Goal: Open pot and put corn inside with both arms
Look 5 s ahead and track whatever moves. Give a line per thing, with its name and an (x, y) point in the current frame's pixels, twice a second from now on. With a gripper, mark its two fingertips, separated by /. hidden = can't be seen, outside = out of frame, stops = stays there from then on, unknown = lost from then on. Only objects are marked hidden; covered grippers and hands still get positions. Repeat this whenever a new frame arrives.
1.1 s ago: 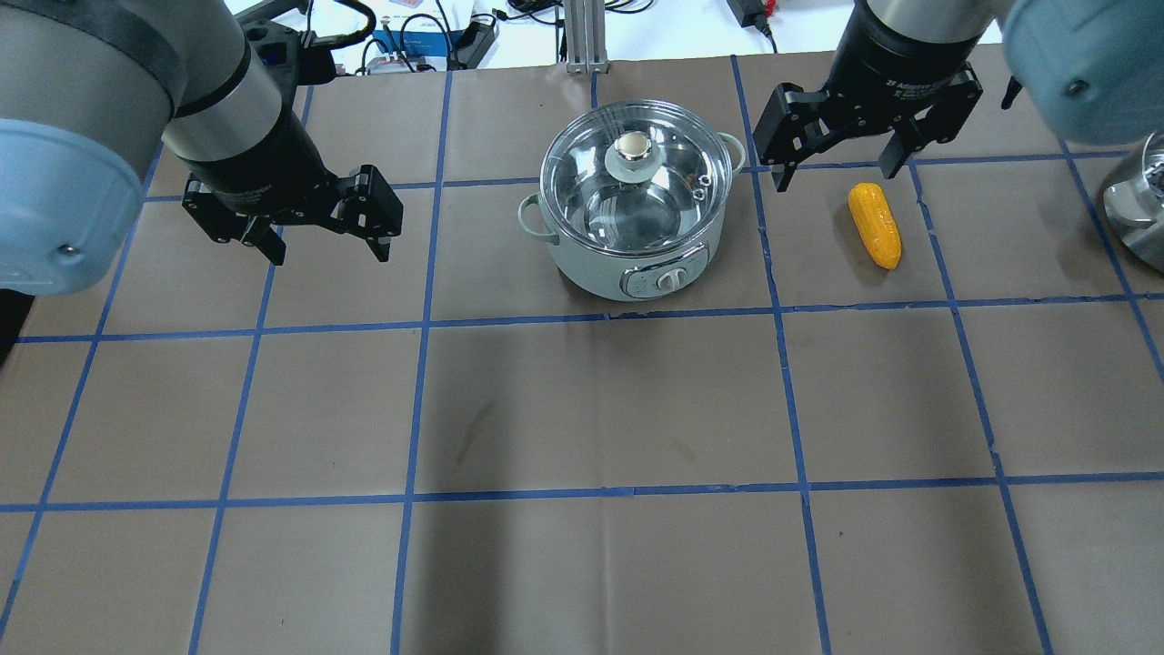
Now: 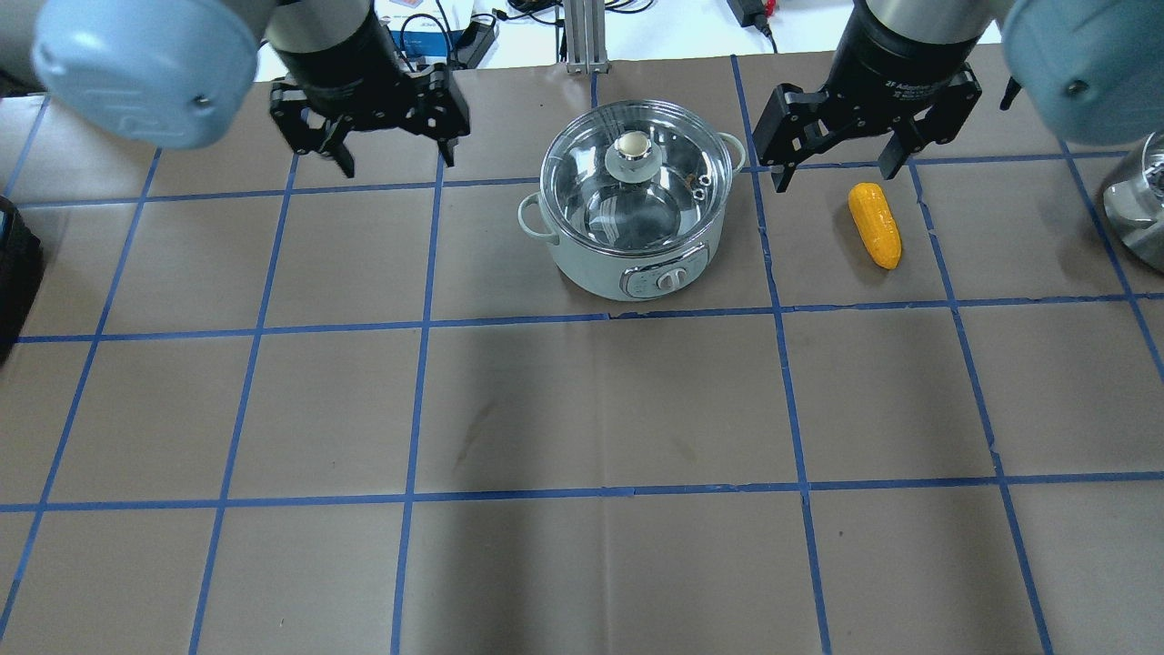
glass pot lid: (635, 175) (635, 175) (635, 175) (635, 175) (635, 175) (638, 173) (574, 148) (459, 145) (391, 176) (348, 228) (341, 244)
yellow corn cob: (875, 224) (875, 224) (875, 224) (875, 224) (877, 221) (910, 182) (835, 144) (717, 156) (657, 178) (638, 203) (631, 208)
robot's left gripper: (378, 163)/(467, 151) (534, 135)/(609, 118) (579, 139)/(647, 117) (591, 149)/(658, 127) (600, 153)/(656, 134) (618, 153)/(654, 141) (556, 116)/(597, 106) (381, 127)/(420, 122) (333, 198)/(367, 193) (318, 219)/(350, 215) (302, 214)/(353, 208)
robot's right gripper: (782, 184)/(880, 173) (851, 168)/(944, 161) (875, 187)/(942, 181) (851, 214)/(902, 210) (861, 219)/(885, 217) (888, 177)/(915, 174) (810, 128)/(840, 125) (644, 159)/(672, 156) (612, 185)/(638, 182) (620, 203)/(645, 199) (607, 183)/(658, 176)

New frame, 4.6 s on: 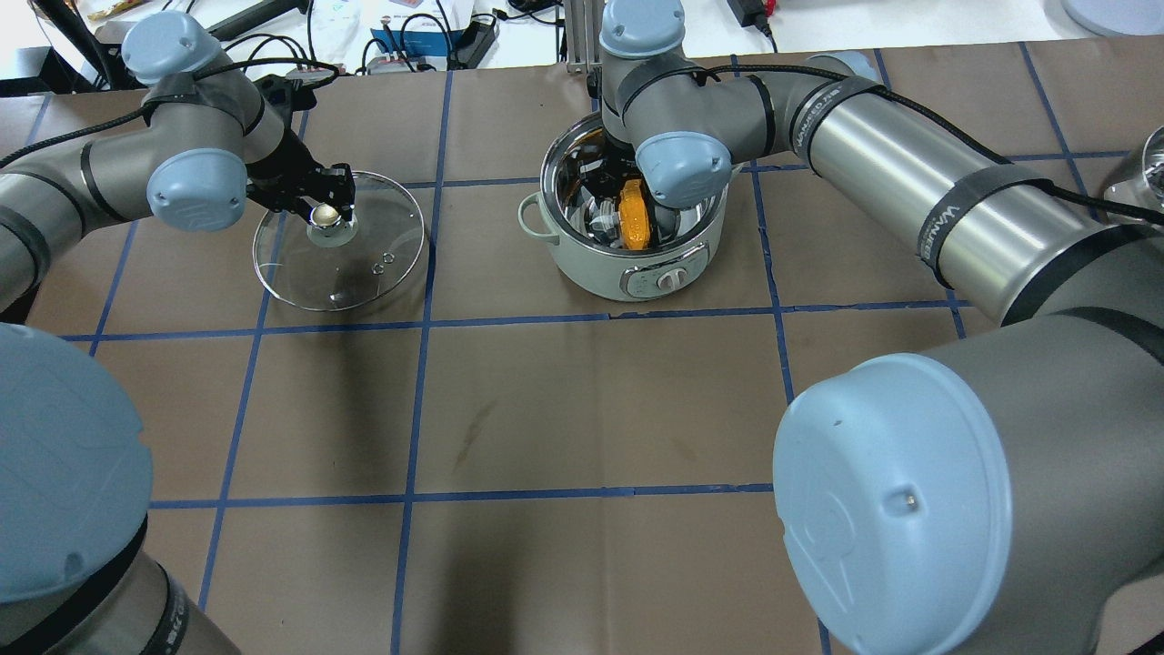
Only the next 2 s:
robot's left gripper: (316, 220)/(348, 217) (301, 208)/(360, 200) (296, 188)/(373, 180) (252, 201)/(344, 192) (249, 204)/(343, 194)
robot's right gripper: (620, 205)/(645, 201) (607, 165)/(670, 157) (693, 126)/(777, 120) (796, 196)/(894, 188) (810, 209)/(914, 203)

